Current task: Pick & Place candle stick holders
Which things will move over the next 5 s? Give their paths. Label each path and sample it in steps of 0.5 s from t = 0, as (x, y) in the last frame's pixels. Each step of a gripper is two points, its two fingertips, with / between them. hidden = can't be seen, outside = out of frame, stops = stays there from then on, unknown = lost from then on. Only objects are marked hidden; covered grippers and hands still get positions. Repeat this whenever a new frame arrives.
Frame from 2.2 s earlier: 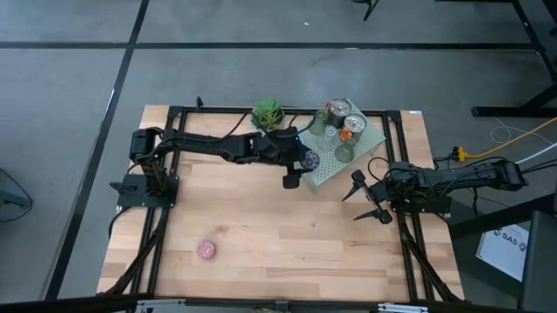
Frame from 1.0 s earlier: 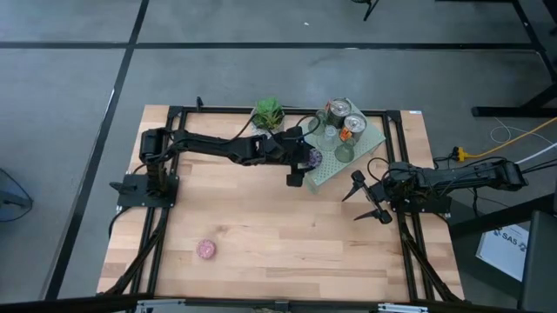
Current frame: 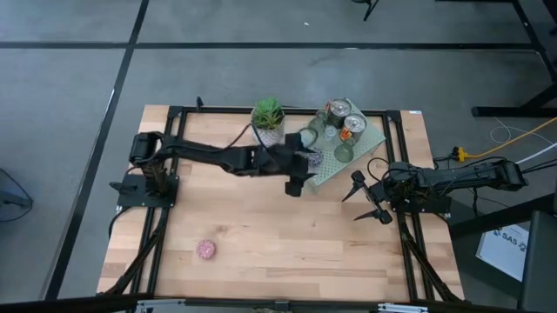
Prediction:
robot's left gripper: (317, 152)/(317, 173) (290, 145)/(291, 155) (289, 146)/(289, 146) (294, 135)/(294, 135) (310, 164)/(310, 164) (314, 167)/(314, 167) (308, 160)/(308, 160) (307, 175)/(307, 175) (266, 199)/(266, 199) (218, 227)/(219, 233) (203, 240)/(209, 258)

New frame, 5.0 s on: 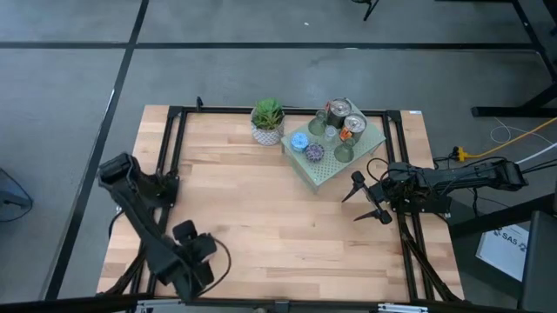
robot's left gripper: (203, 240)/(209, 258) (200, 238)/(213, 254) (201, 239)/(210, 256) (207, 241)/(213, 259) (212, 239)/(216, 255) (243, 230)/(246, 246) (266, 213)/(266, 231) (267, 210)/(266, 230) (265, 211)/(263, 230) (264, 207)/(265, 223) (278, 190)/(279, 205)

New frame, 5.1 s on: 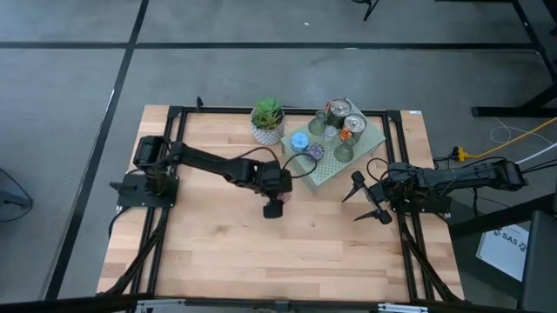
pink patterned candle tin: (282, 194) (299, 191) (314, 183) (325, 173) (327, 169) (325, 169) stops
robot's left gripper: (282, 187)/(283, 203) (303, 184)/(302, 201) (316, 175)/(317, 193) (331, 170)/(333, 188) (328, 164)/(330, 181) (324, 160)/(329, 178) (324, 159)/(329, 177) (323, 156)/(328, 175) (331, 160)/(335, 181) (327, 172)/(327, 195) (307, 183)/(303, 206)

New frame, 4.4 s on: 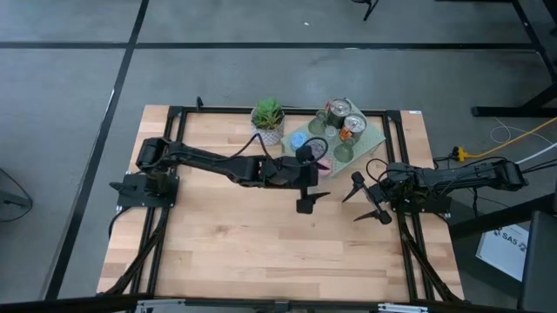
robot's left gripper: (330, 170)/(330, 193) (314, 183)/(310, 206) (265, 179)/(263, 202) (228, 168)/(227, 190) (221, 163)/(222, 183) (221, 158)/(224, 177) (225, 172)/(223, 191) stops

